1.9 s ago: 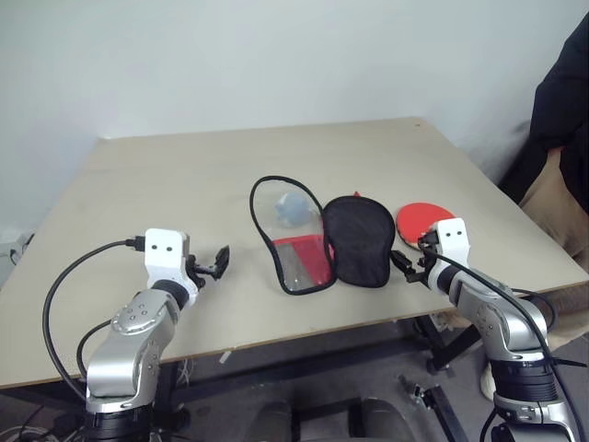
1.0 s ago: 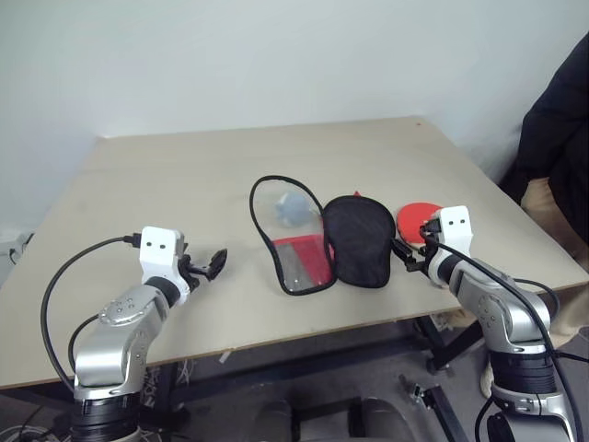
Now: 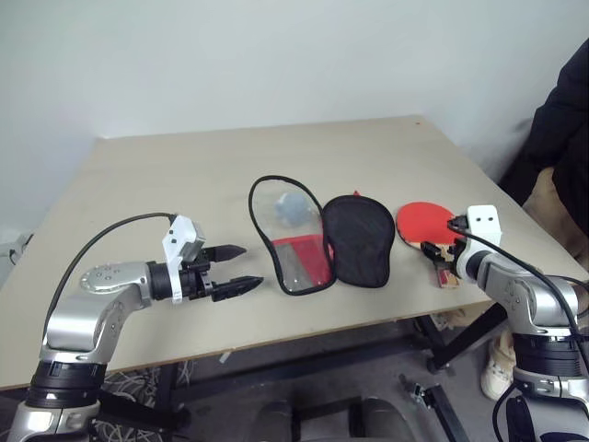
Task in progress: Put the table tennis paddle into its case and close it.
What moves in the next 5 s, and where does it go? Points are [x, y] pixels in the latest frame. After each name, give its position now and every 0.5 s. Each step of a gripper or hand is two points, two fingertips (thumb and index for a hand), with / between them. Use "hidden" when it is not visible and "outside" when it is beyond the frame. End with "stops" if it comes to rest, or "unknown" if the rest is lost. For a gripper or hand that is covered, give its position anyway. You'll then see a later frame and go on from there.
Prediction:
red table tennis paddle: [430, 237] [428, 236] [427, 228] [423, 208] [375, 210] [351, 219] [350, 222] [349, 224] [348, 226] [346, 228] [343, 231]
red and black paddle case with clear cover: [322, 237] [321, 237] [318, 237] [312, 239] [312, 239] [313, 239] [314, 239] [314, 237] [313, 237] stops
blue and white plush zipper charm: [294, 209] [292, 209] [289, 209] [286, 209] stops
left gripper: [263, 279]/[247, 250] [269, 287]/[255, 255] [270, 291]/[257, 257] [267, 289]/[254, 255] [266, 288]/[253, 254] [266, 287]/[252, 254] [267, 287]/[252, 255] [268, 286]/[252, 254] [267, 285]/[253, 254] [266, 284]/[251, 252] [261, 280]/[247, 249]
right gripper: [421, 243]/[459, 236] [422, 258]/[454, 250] [423, 256]/[445, 250] [422, 232]/[438, 227] [379, 230]/[394, 227] [356, 238]/[372, 235] [354, 243]/[371, 240] [352, 246]/[370, 243] [350, 249]/[369, 245] [349, 244]/[371, 240] [350, 230]/[377, 224]

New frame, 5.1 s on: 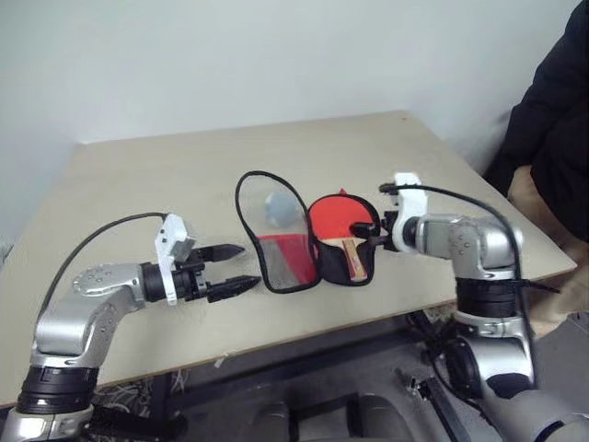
red and black paddle case with clear cover: [309, 235] [310, 234] [311, 234] [315, 233] [319, 231] [343, 229] [349, 233] [351, 237] stops
left gripper: [260, 279]/[246, 249] [245, 267]/[232, 249] [230, 258]/[222, 254] [233, 248]/[229, 253] [275, 239]/[271, 244] [324, 235]/[319, 241] [327, 235]/[322, 241] [318, 236]/[309, 247] [318, 240]/[302, 261] [329, 252]/[317, 274] [335, 250]/[323, 274]
right gripper: [351, 227]/[378, 221] [360, 227]/[386, 211] [364, 234]/[386, 207] [362, 240]/[381, 205] [352, 241]/[371, 204] [349, 236]/[368, 198] [354, 234]/[373, 197] [351, 233]/[370, 198] [348, 234]/[367, 199] [346, 234]/[366, 200] [346, 238]/[365, 204]

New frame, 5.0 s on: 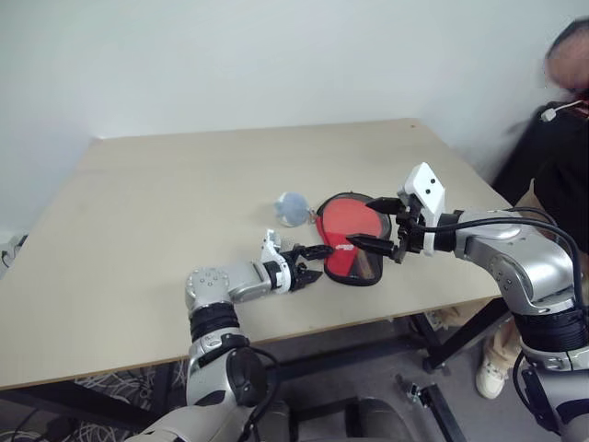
red table tennis paddle: [352, 231] [352, 231] [352, 231] [351, 231] [344, 236] [334, 252] [328, 266] [321, 274] [315, 283] [313, 287] [313, 289]
red and black paddle case with clear cover: [352, 237] [352, 237] [352, 236] [351, 235] [345, 241] [335, 257] [328, 272] [320, 279] [313, 287] [311, 293] [313, 298]
blue and white plush zipper charm: [292, 209] [292, 209] [291, 209] [289, 209] [285, 209] [278, 216] [270, 228] [263, 233] [256, 240] stops
left gripper: [335, 250]/[323, 274] [342, 247]/[331, 270] [345, 249]/[337, 265] [341, 254]/[338, 260] [331, 262]/[329, 269] [323, 286]/[320, 292] [321, 304]/[318, 311] [312, 314]/[309, 321] [305, 330]/[302, 336] [299, 337]/[297, 344] [297, 340]/[294, 347]
right gripper: [346, 238]/[365, 204] [341, 240]/[361, 206] [339, 243]/[358, 209] [343, 237]/[363, 205] [353, 225]/[374, 197] [354, 220]/[377, 194] [350, 221]/[372, 196] [347, 222]/[370, 197] [346, 224]/[368, 199] [344, 226]/[366, 201] [341, 226]/[363, 202]
human hand: outside [519, 149]/[505, 154] [529, 179]/[521, 178] [519, 184]/[509, 182] [517, 185]/[507, 183] [518, 186]/[509, 185] [517, 190]/[510, 188] [511, 190]/[505, 187] [509, 192]/[503, 188] stops

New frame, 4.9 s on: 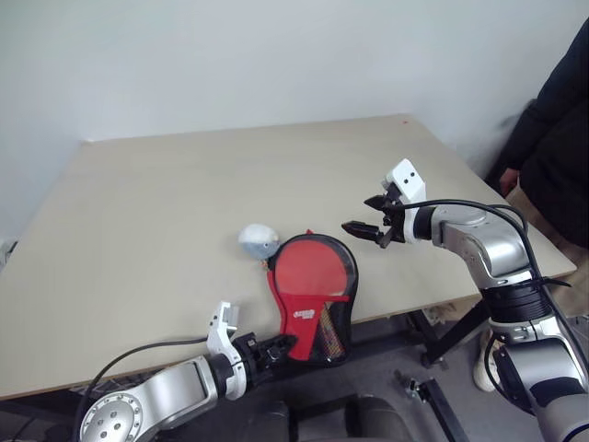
left gripper: [297, 339]/[294, 346] [298, 345]/[294, 351] [299, 351]/[294, 355] [290, 359]/[283, 359] [268, 310]/[249, 302] [300, 290]/[276, 270] [313, 290]/[285, 269] [320, 293]/[287, 273] stops
right gripper: [341, 226]/[364, 202] [340, 227]/[362, 202] [339, 228]/[361, 203] [337, 228]/[359, 204] [340, 234]/[360, 207] [342, 236]/[359, 208] [341, 233]/[358, 206] [339, 229]/[357, 203] [323, 222]/[341, 197] [292, 220]/[308, 195] [266, 235]/[281, 211]
human hand: [507, 194]/[502, 192] [508, 195]/[503, 192] [510, 195]/[504, 192] [511, 195]/[505, 192] [511, 194]/[505, 192] [508, 195]/[502, 192] [505, 195]/[499, 192] [502, 195]/[496, 192] [499, 195]/[494, 192] [499, 195]/[493, 192] [495, 194]/[489, 190]

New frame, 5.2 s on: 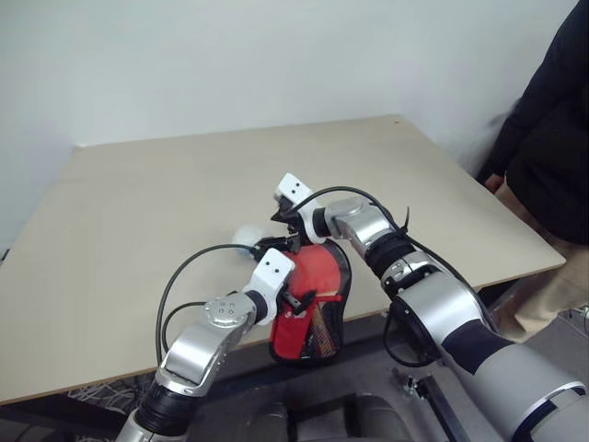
left gripper: [315, 292]/[281, 273] [312, 295]/[277, 275] [297, 279]/[262, 261] [278, 260]/[244, 245] [270, 250]/[233, 241] [270, 238]/[233, 233] [269, 234]/[235, 230] [268, 236]/[238, 231] [266, 238]/[241, 232] [258, 237]/[246, 233] [258, 234]/[246, 231]
right gripper: [256, 243]/[271, 218] [248, 235]/[270, 207] [271, 244]/[292, 220] [285, 261]/[303, 238] [287, 271]/[305, 246] [285, 279]/[304, 254] [283, 283]/[302, 259] [282, 284]/[302, 260] [281, 285]/[301, 261] [280, 289]/[299, 263] [277, 286]/[297, 261]

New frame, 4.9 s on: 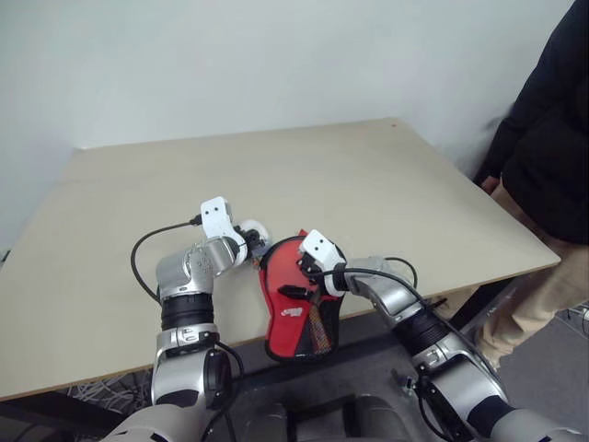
blue and white plush zipper charm: [252, 238] [250, 234] [253, 222] [266, 212] [281, 208] [288, 203] [306, 207] [315, 217] [318, 224] [318, 229] [313, 228]
left gripper: [258, 235]/[246, 231] [257, 230]/[246, 227] [260, 218]/[249, 214] [273, 208]/[263, 205] [288, 206]/[278, 201] [294, 200]/[284, 196] [312, 205]/[303, 201] [322, 217]/[314, 211] [326, 225]/[318, 219] [343, 227]/[319, 216] [331, 203]/[307, 198]
right gripper: [278, 289]/[297, 263] [273, 275]/[295, 253] [271, 274]/[294, 252] [271, 275]/[294, 252] [271, 275]/[294, 252] [271, 275]/[294, 252] [273, 277]/[295, 253] stops

